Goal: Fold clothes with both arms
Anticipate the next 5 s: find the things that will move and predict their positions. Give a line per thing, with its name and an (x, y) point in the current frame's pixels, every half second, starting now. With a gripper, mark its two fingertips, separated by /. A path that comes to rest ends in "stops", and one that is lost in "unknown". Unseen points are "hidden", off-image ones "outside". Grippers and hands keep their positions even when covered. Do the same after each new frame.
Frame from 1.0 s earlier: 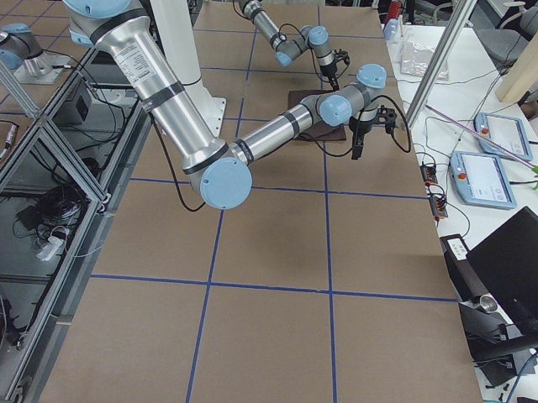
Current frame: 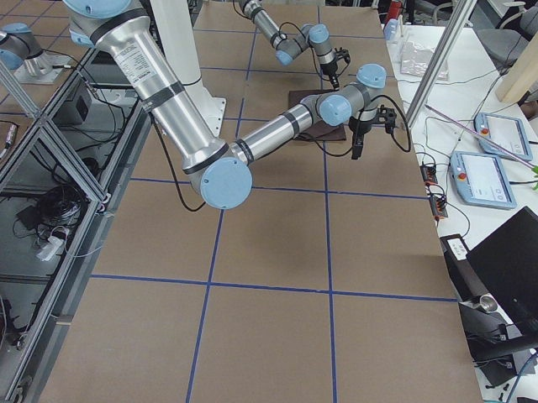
robot's left gripper: (340, 89)/(340, 89) (341, 87)/(342, 88) (346, 65)/(346, 73) (352, 19)/(347, 29) outside/(337, 3) outside/(323, 5) outside/(315, 1) outside stops
robot's right gripper: (354, 140)/(354, 159) (353, 143)/(352, 162) (347, 152)/(347, 171) (344, 185)/(347, 208) (315, 225)/(319, 252) (301, 238)/(304, 266) (292, 237)/(292, 266) (292, 240)/(291, 270) (290, 246)/(289, 276) (289, 252)/(287, 284) (285, 255)/(282, 287)

